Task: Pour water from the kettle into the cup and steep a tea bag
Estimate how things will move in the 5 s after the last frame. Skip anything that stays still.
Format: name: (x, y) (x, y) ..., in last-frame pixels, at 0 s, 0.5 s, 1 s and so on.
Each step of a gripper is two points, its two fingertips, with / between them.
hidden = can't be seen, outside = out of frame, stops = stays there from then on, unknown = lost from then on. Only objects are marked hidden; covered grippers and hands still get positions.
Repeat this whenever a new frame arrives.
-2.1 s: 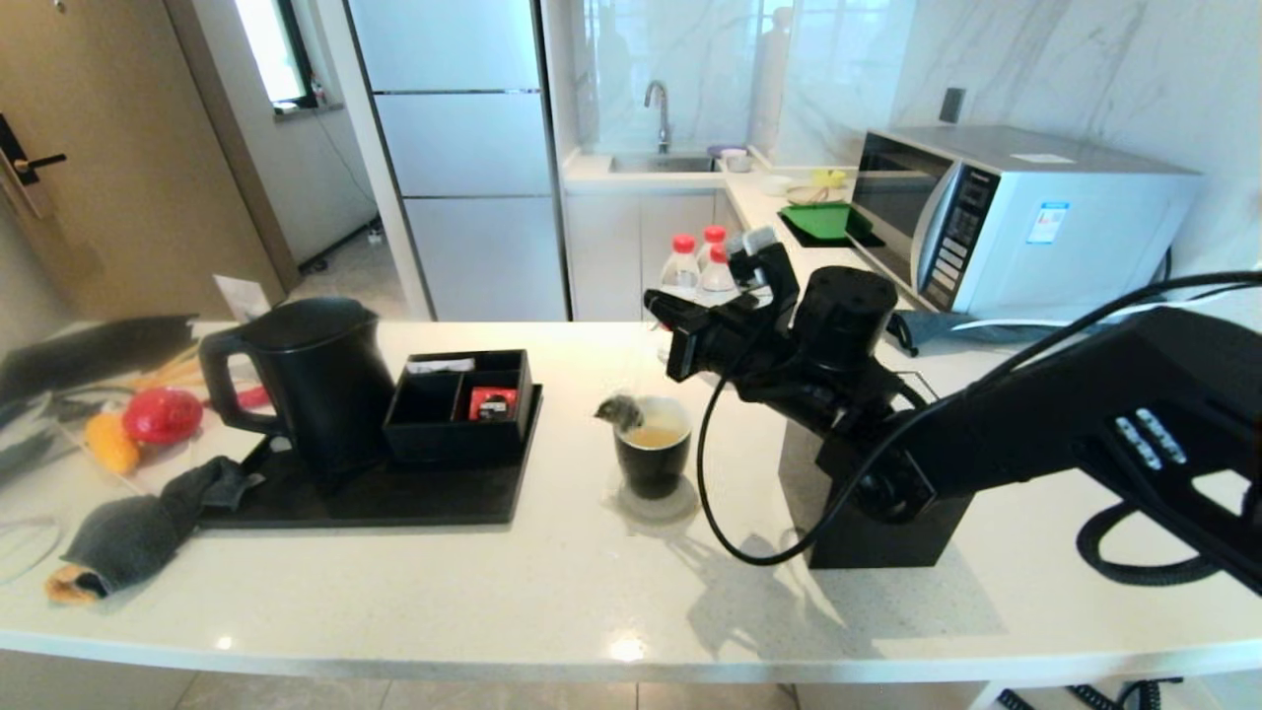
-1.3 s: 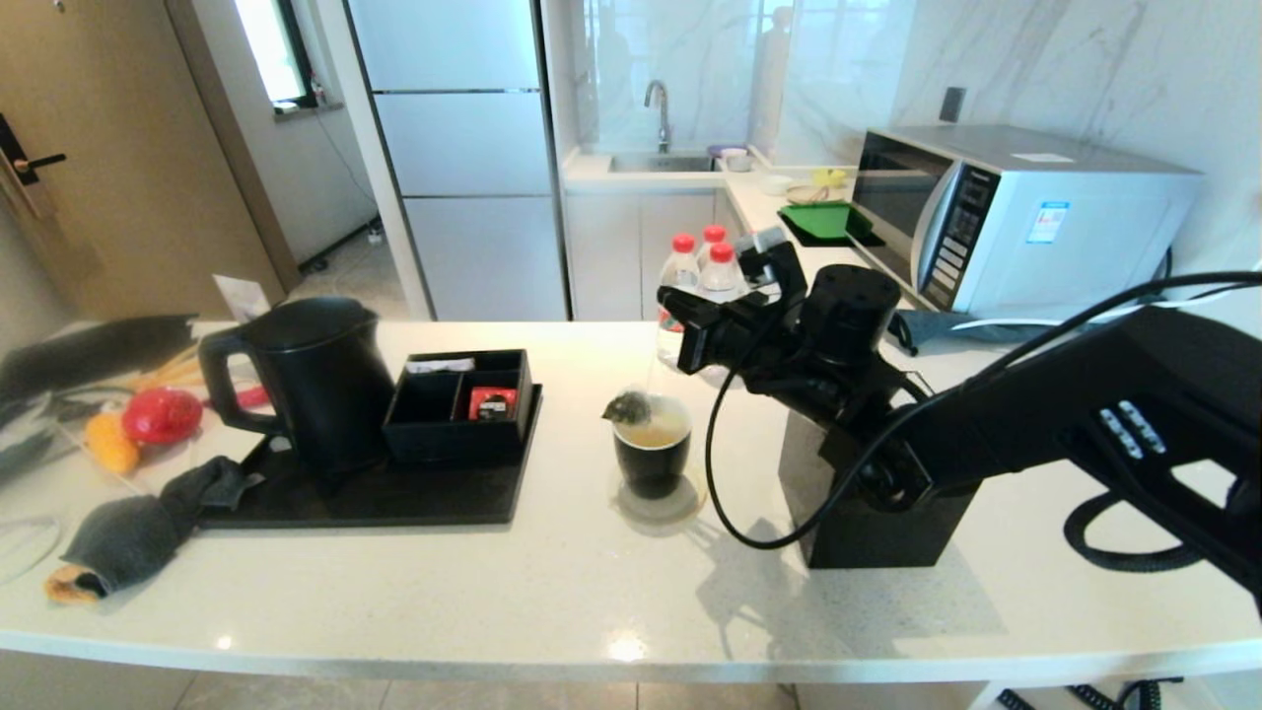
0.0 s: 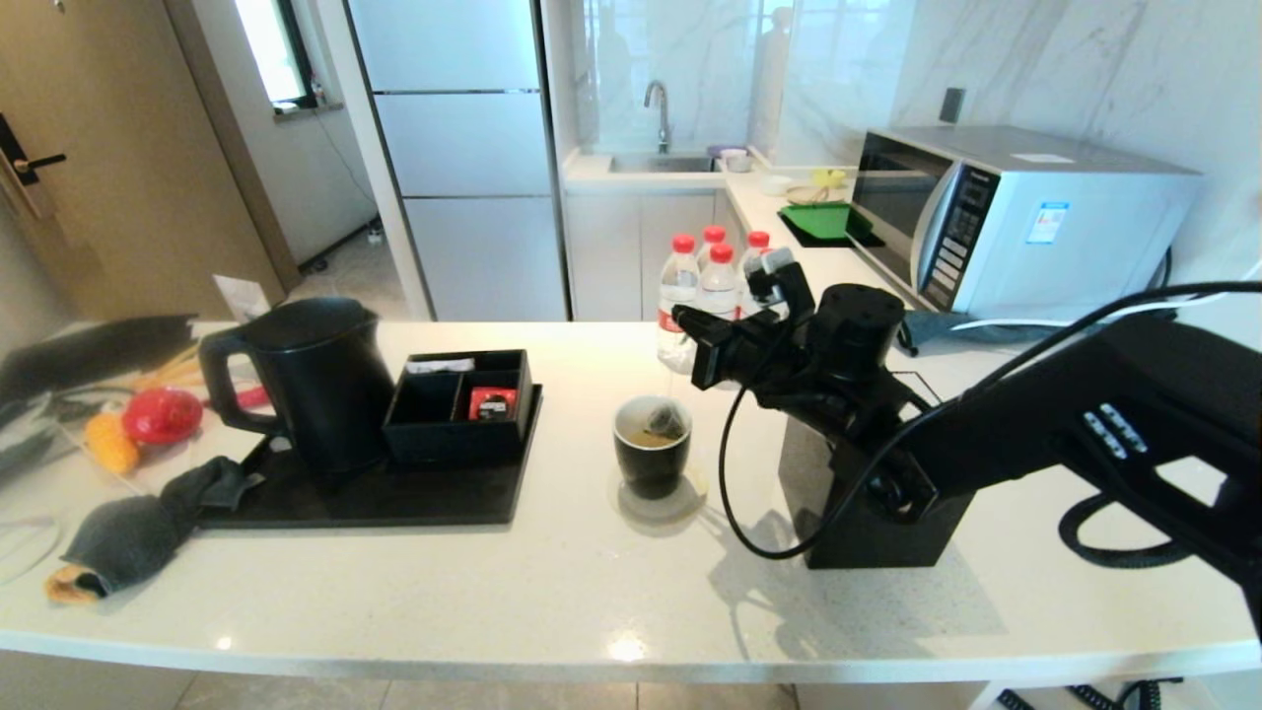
robot's right gripper: (677, 310)/(679, 309) (664, 354)/(665, 354) (661, 360)/(662, 359) (680, 342)/(682, 341) (699, 306)/(701, 305) (666, 327)/(667, 326) (647, 363)/(649, 363) (645, 377)/(647, 376) (661, 321)/(663, 320) (661, 308)/(663, 308) (634, 357)/(636, 356)

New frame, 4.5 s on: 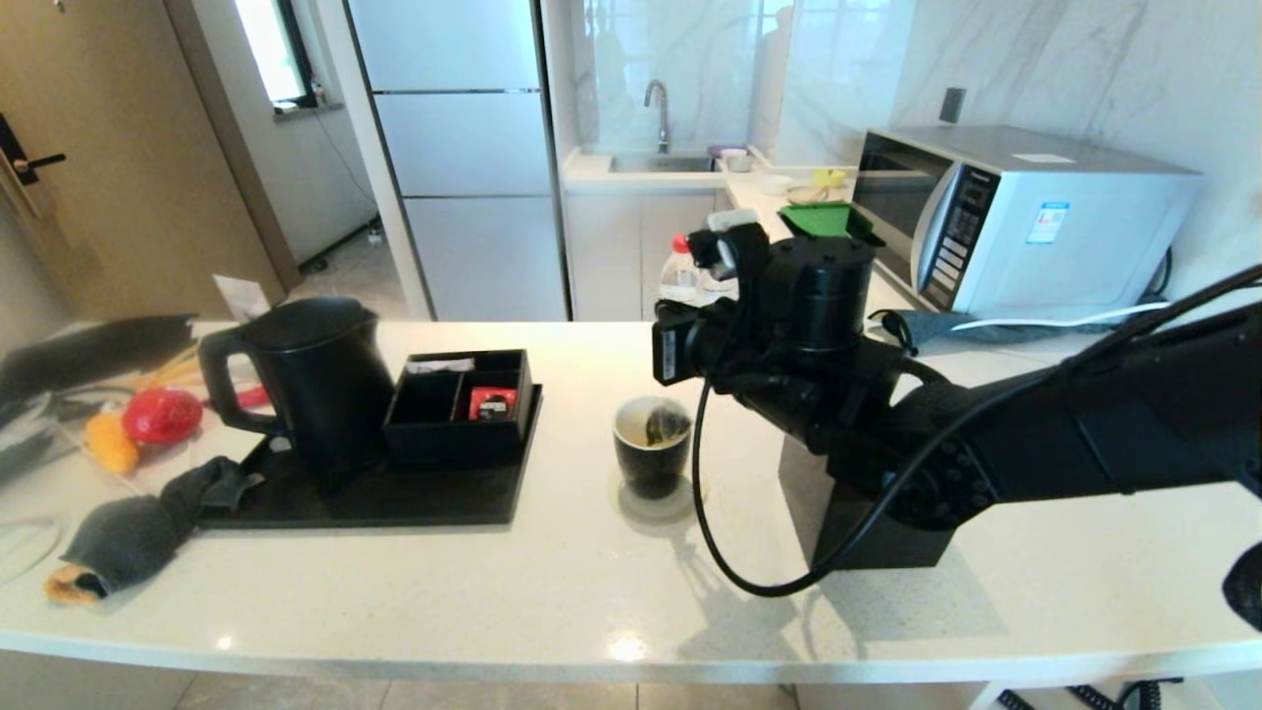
tea bag: (666, 424) hidden hidden (658, 437) (663, 432) (666, 432) (676, 430) (687, 429) (734, 419) (812, 402) (891, 394)
robot's right gripper: (663, 308)/(664, 307) (636, 353)/(638, 352) (642, 378)/(644, 378) (656, 323)/(658, 322) (673, 318)/(675, 317) (680, 318)/(682, 317) (683, 322)/(685, 321) (693, 302)/(696, 301) (755, 266)/(757, 266) (859, 247)/(861, 247) (930, 244)/(932, 244)

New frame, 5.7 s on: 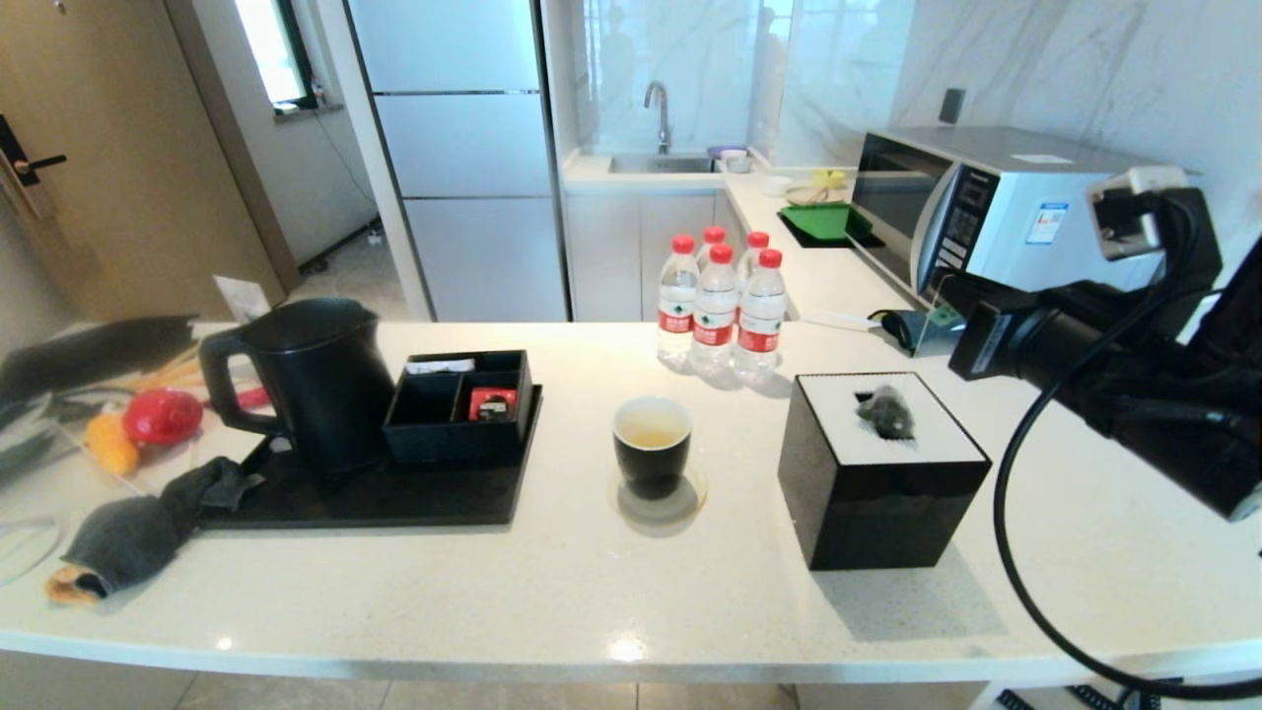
robot's right gripper: (939, 282)/(941, 281) (919, 311)/(921, 311) (899, 335)/(901, 335) (895, 341)/(897, 341) (874, 361)/(919, 352) (873, 375)/(951, 359) (915, 397)/(1011, 377) (1007, 401)/(1124, 391) (1106, 485)/(1176, 479) (1254, 532)/(1257, 532) outside

